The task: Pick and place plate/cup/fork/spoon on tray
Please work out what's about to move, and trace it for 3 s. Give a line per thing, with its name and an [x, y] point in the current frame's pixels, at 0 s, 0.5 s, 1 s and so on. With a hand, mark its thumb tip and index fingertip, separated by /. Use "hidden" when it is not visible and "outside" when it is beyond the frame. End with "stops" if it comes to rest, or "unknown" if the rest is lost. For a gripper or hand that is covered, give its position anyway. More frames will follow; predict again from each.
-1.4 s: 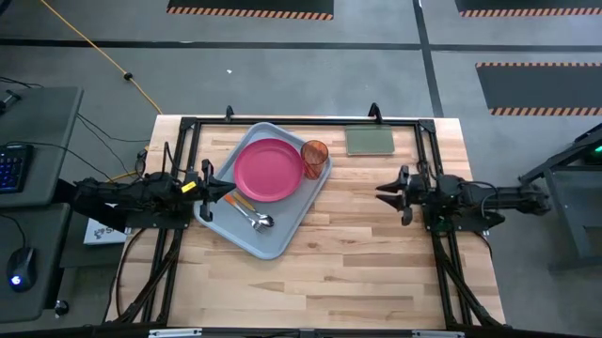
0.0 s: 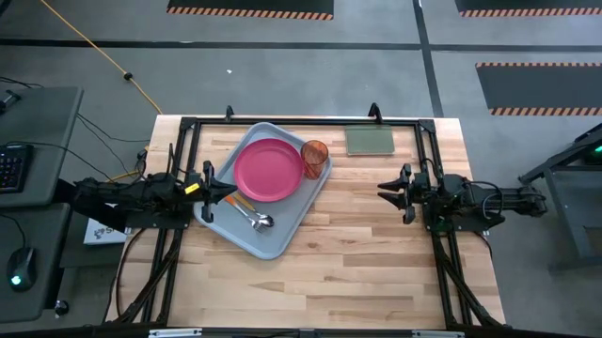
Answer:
human hand: outside outside outside [0, 310]/[2, 287] [0, 294]/[6, 275] [1, 279]/[11, 262] [1, 267]/[14, 252]

